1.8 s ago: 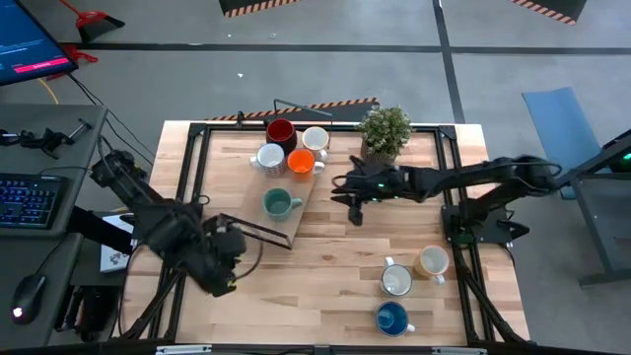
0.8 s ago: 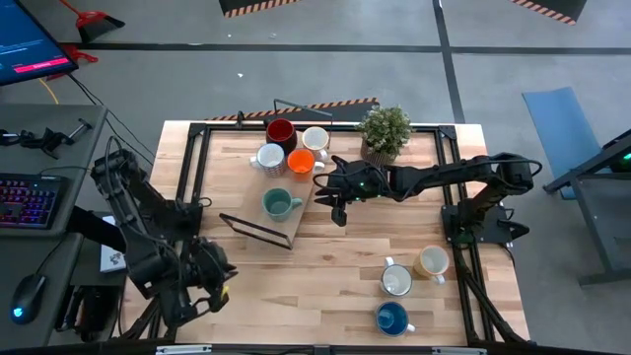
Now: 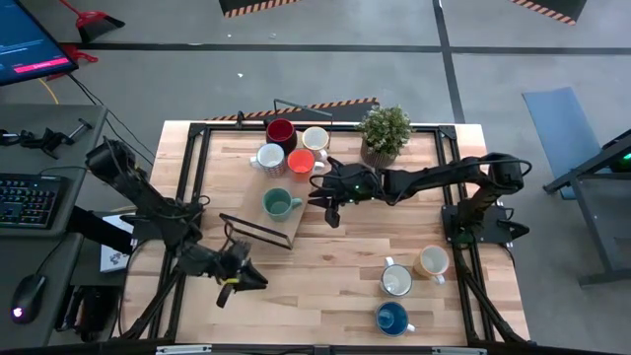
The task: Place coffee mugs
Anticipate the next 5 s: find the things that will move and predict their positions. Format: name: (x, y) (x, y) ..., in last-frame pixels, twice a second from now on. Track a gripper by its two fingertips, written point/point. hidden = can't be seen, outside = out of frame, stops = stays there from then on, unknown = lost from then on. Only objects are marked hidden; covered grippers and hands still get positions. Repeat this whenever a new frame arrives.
robot's left gripper: (267, 284)/(266, 287) (270, 280)/(269, 284) (270, 281)/(269, 284) (271, 278)/(270, 281) (271, 277)/(270, 281) stops
robot's right gripper: (308, 202)/(308, 197) (294, 207)/(295, 203) (294, 211)/(295, 207) (294, 210)/(295, 205) (294, 212)/(294, 208) (292, 208)/(292, 208) (289, 204)/(289, 203) (289, 203)/(289, 202) (288, 214)/(288, 213) (286, 211)/(286, 211) (283, 206)/(283, 206)

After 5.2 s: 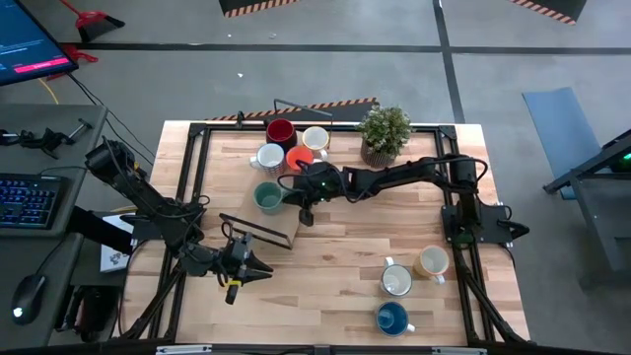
robot's left gripper: (272, 272)/(271, 276) (272, 272)/(271, 276) (274, 268)/(273, 272) (275, 267)/(274, 271) (275, 267)/(274, 271) (275, 267)/(274, 271) (275, 268)/(274, 271) (274, 270)/(274, 272) (278, 281)/(278, 283) (258, 300)/(258, 300) (256, 300)/(256, 301)
robot's right gripper: (283, 200)/(283, 200) (282, 203)/(282, 203) (280, 205)/(280, 205) (279, 199)/(279, 199) (277, 196)/(277, 196) (277, 193)/(277, 193) (325, 196)/(325, 196) (362, 211)/(362, 211) (388, 221)/(388, 221) (413, 242)/(413, 242) (420, 243)/(420, 240)

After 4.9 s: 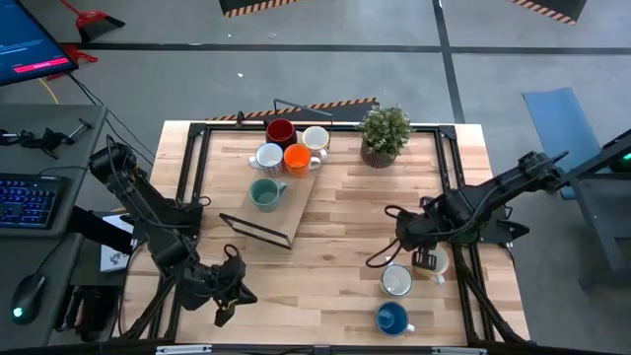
tan mug with white interior: (431, 262) hidden hidden hidden hidden hidden hidden hidden (372, 213) (337, 195) (315, 193)
robot's left gripper: (257, 301)/(257, 301) (252, 299)/(252, 299) (251, 295)/(251, 295) (251, 295)/(251, 295) (251, 295)/(251, 295) (251, 295)/(251, 295) (252, 293)/(252, 293) stops
robot's right gripper: (417, 242)/(417, 241) (424, 252)/(426, 244) (432, 254)/(435, 246) (437, 253)/(440, 246) (432, 257)/(434, 249) (423, 246)/(425, 243) (416, 237)/(417, 236) (404, 227)/(404, 227) (371, 202)/(371, 202) (338, 181)/(338, 181) (316, 183)/(316, 183)

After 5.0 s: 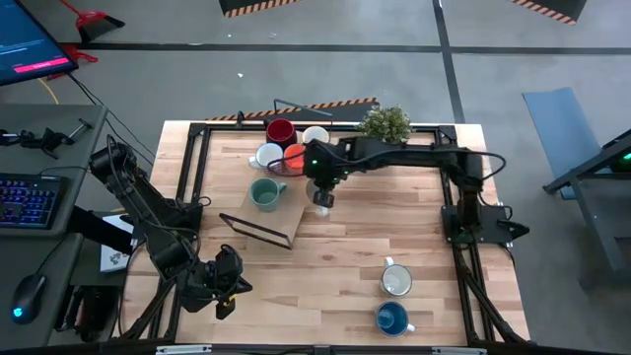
tan mug with white interior: (315, 193) (306, 195) (301, 196) (301, 193) (300, 193) (298, 190) (297, 188) stops
robot's right gripper: (316, 183)/(316, 183) (305, 182)/(305, 182) (302, 183)/(302, 183) (302, 180)/(302, 180) (301, 180)/(301, 180) (298, 181)/(299, 175) (293, 175)/(294, 170) (305, 189)/(306, 183) (356, 217)/(355, 211) (407, 244)/(408, 238) (401, 260)/(400, 254)

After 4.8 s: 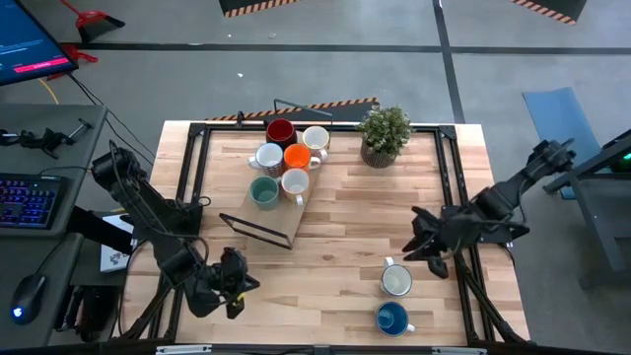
white mug with blue pattern: (395, 279) (395, 279) (391, 274) (385, 267) (360, 243) (321, 206) (305, 210) (296, 219) (291, 219) stops
robot's right gripper: (404, 258)/(403, 252) (398, 268)/(398, 262) (396, 273)/(396, 267) (390, 273)/(390, 270) (362, 218)/(362, 217) (324, 184)/(324, 183) (301, 204)/(301, 204) (291, 210)/(291, 210) (284, 211)/(284, 211) stops

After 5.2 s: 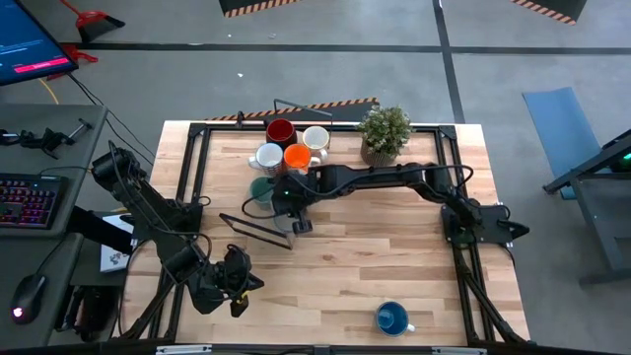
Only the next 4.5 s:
white mug with blue pattern: (288, 217) (285, 216) (283, 215) (279, 215) (276, 215) (274, 214) (272, 215) (269, 214) (265, 214) (259, 214)
robot's right gripper: (283, 210)/(282, 207) (278, 208)/(277, 202) (286, 200)/(286, 194) (311, 227)/(310, 221) (295, 228)/(295, 222) (292, 228)/(291, 222) (293, 232)/(292, 226) (285, 230)/(284, 224) (283, 230)/(282, 224) (277, 228)/(276, 222)

